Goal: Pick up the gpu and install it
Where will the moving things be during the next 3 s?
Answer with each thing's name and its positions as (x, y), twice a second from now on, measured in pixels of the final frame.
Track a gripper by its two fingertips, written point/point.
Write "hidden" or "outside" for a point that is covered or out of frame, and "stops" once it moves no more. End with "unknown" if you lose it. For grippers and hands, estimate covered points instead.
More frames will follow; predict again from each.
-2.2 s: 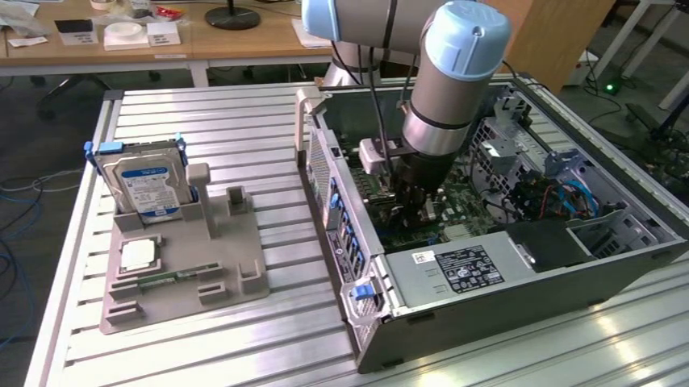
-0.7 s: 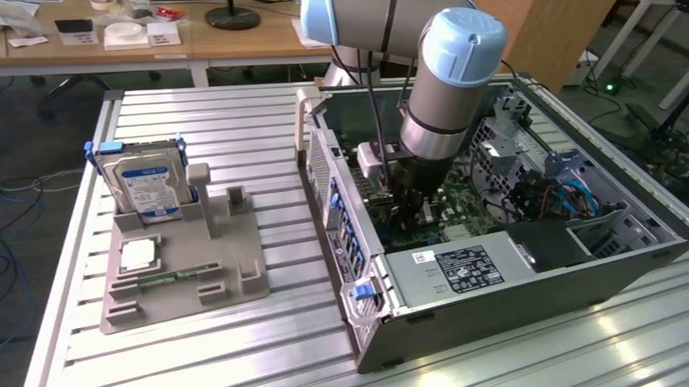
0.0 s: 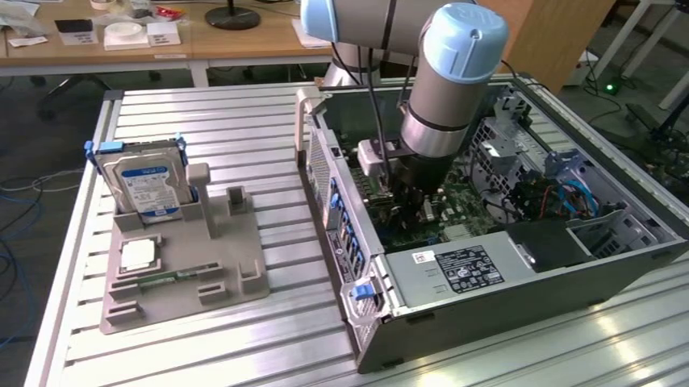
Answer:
gripper: (396, 220)/(401, 233) (398, 214)/(403, 227) (401, 206)/(406, 219) (404, 198)/(410, 211) (404, 198)/(410, 210) (406, 202)/(408, 205) (407, 204)/(407, 204)

